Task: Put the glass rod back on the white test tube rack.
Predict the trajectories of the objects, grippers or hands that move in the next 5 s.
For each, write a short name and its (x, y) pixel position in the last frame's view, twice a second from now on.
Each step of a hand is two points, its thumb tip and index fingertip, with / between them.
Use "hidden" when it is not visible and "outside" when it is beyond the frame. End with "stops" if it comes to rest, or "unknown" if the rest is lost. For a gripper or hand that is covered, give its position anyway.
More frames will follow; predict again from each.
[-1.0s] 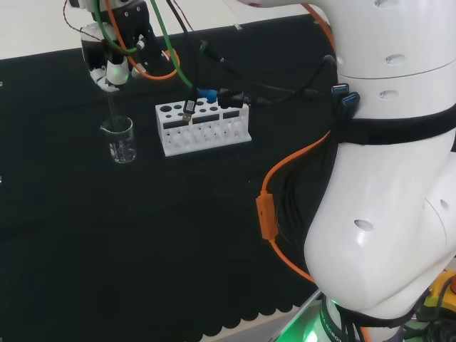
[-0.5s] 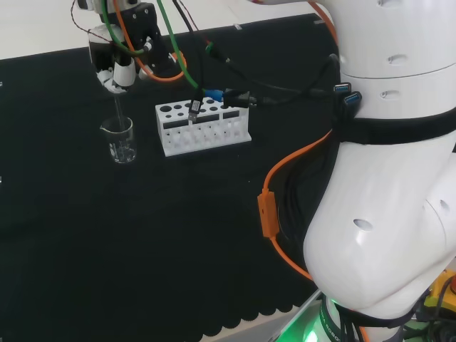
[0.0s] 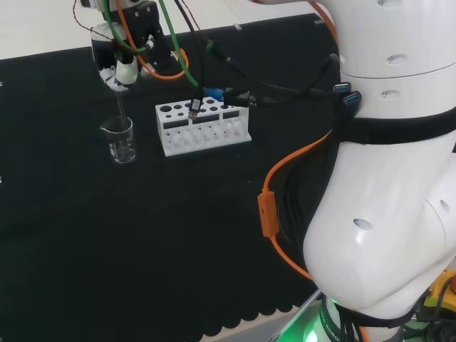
clear glass rod: (121, 109) (121, 104) (123, 96) (127, 86) (138, 71) (155, 63) (172, 60) (181, 59) (184, 62) (186, 68) (185, 72)
black and white robot hand: (118, 87)/(108, 76) (119, 81)/(109, 70) (122, 73)/(112, 62) (126, 63)/(117, 51) (135, 46)/(127, 33) (153, 38)/(145, 24) (171, 35)/(163, 21) (180, 34)/(172, 21) (183, 37)/(176, 24) (184, 43)/(177, 30) (183, 47)/(175, 34)

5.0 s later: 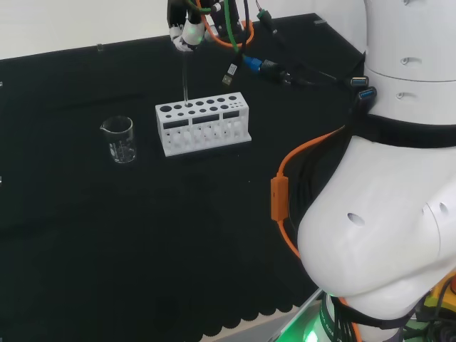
clear glass rod: (185, 72) (183, 78) (185, 84) (185, 87) (185, 88) (185, 89) (186, 90) (185, 93) (192, 94) stops
black and white robot hand: (183, 47)/(175, 34) (180, 53)/(171, 41) (182, 59)/(175, 48) (182, 63)/(175, 53) (182, 64)/(174, 54) (182, 65)/(174, 55) (185, 65)/(176, 55) (187, 68)/(173, 53) (175, 66)/(169, 40) (175, 63)/(165, 32) (177, 55)/(167, 24)

